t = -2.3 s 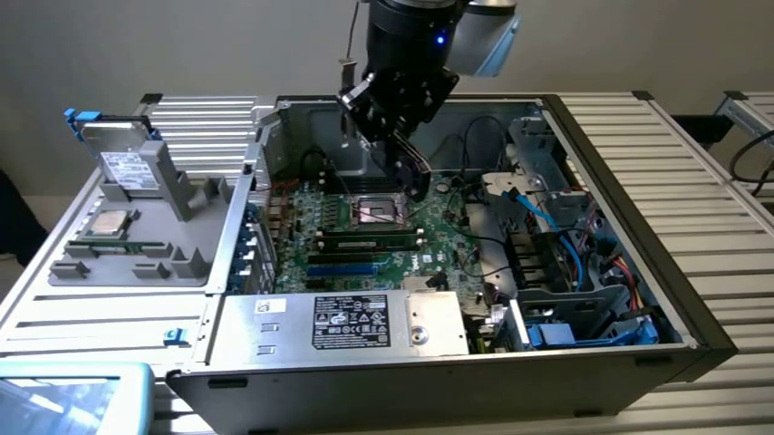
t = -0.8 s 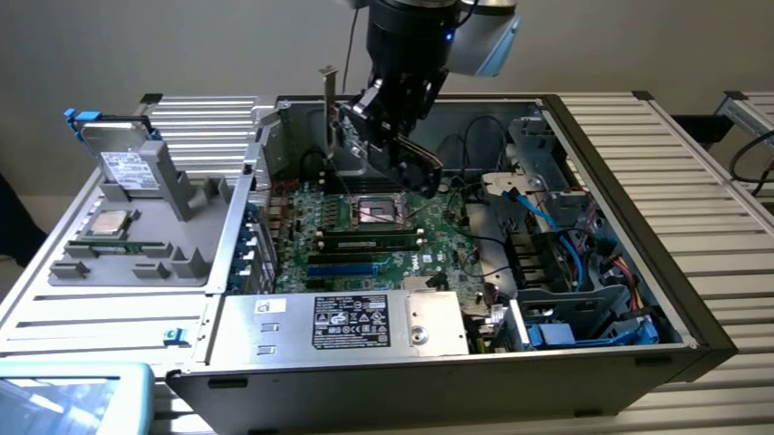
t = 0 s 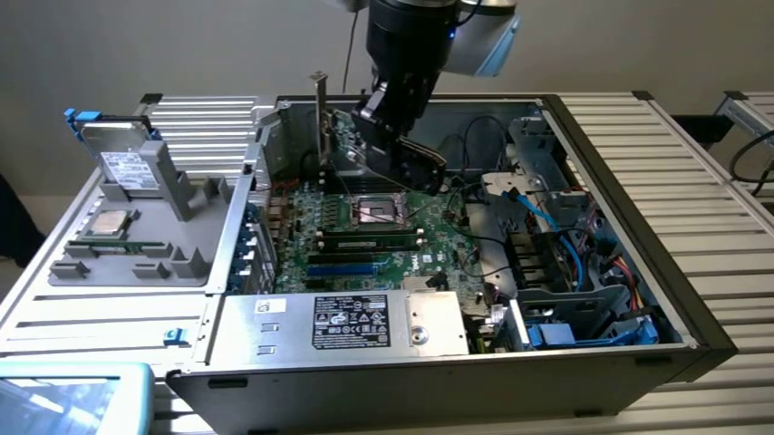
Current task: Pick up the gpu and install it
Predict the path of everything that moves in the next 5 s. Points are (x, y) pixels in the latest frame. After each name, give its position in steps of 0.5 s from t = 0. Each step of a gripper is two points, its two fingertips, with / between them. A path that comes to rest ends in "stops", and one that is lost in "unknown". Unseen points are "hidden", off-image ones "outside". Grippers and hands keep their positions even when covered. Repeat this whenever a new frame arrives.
graphics card with black cooler: (381, 150) (381, 152) (380, 154) (380, 156) (380, 158) (381, 160) (383, 163) (384, 165) (383, 168) (377, 171) (372, 175)
gripper: (392, 155)/(384, 164) (392, 156)/(384, 165) (392, 157)/(386, 166) (392, 158)/(387, 168) (392, 159)/(389, 170) (394, 162)/(393, 172) (396, 164)/(396, 175) (396, 166)/(397, 177) (396, 167)/(397, 177) (390, 169)/(390, 179) (380, 172)/(380, 182)

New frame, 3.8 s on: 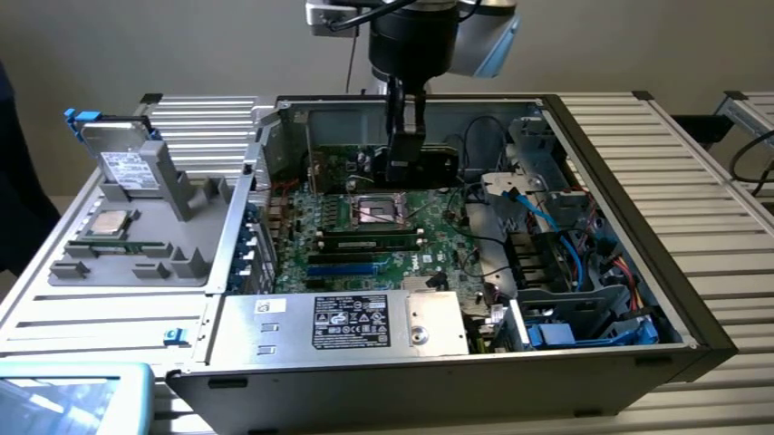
graphics card with black cooler: (385, 167) (379, 170) (374, 173) (369, 177) (364, 180) (359, 185) (356, 189) (354, 194) (352, 198) (350, 203) (349, 207)
gripper: (396, 166)/(397, 177) (393, 168)/(394, 178) (384, 171)/(384, 181) (376, 175)/(377, 185) (374, 181)/(375, 191) (370, 184)/(371, 195) (368, 188)/(368, 198) (365, 193)/(366, 203) (363, 199)/(363, 209) (362, 203)/(362, 214) (361, 207)/(361, 218)

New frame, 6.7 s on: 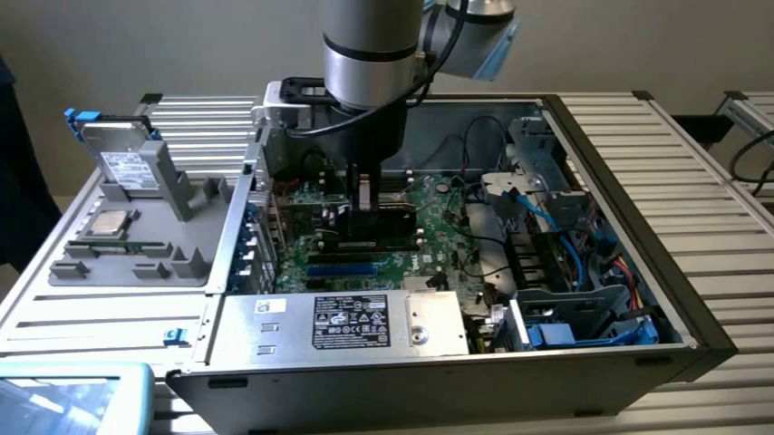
graphics card with black cooler: (346, 221) (345, 223) (345, 224) (345, 226) (345, 227) (344, 229) (342, 231) (340, 234) (338, 237) stops
gripper: (359, 220)/(360, 232) (358, 222)/(359, 234) (359, 223)/(359, 234) (359, 223)/(359, 235) (359, 224)/(359, 236) (356, 226)/(357, 238) (356, 227)/(356, 239) (355, 232)/(355, 244) (353, 235)/(353, 247) (351, 239)/(351, 250) (350, 241)/(350, 253)

